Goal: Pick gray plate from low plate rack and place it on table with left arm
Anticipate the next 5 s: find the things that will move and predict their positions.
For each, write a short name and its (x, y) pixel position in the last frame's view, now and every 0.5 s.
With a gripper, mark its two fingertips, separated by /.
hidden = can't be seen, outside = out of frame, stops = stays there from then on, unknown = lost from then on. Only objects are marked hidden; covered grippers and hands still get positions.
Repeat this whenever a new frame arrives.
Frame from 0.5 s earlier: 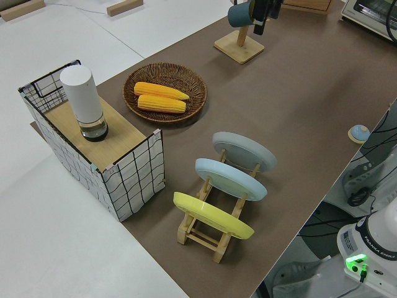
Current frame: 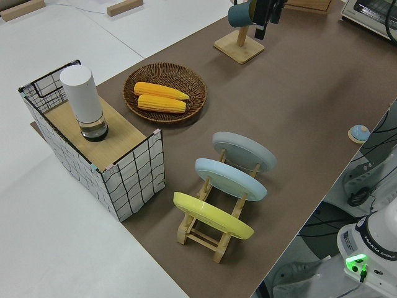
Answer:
gray plate: (244, 152) (244, 152) (244, 152) (244, 152) (244, 152) (246, 144) (248, 135) (253, 122) (270, 95) (280, 78) (280, 80)
black robot gripper: (259, 39)/(274, 23) (253, 66)/(268, 55) (247, 93)/(262, 86) (240, 119)/(255, 116) (231, 141)/(244, 135) (232, 137)/(241, 132) (234, 129)/(239, 124) (238, 118)/(241, 114) (255, 94)/(258, 90) (267, 81)/(269, 77) (268, 88)/(271, 83)

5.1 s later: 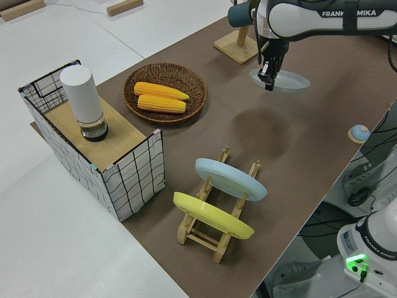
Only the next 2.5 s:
gray plate: (280, 81) (280, 96) (281, 112) (279, 115) stops
black robot gripper: (269, 89)/(271, 85) (271, 104)/(274, 99) (273, 118)/(276, 114) (266, 102)/(274, 92) (258, 81)/(272, 64) (259, 55)/(273, 38)

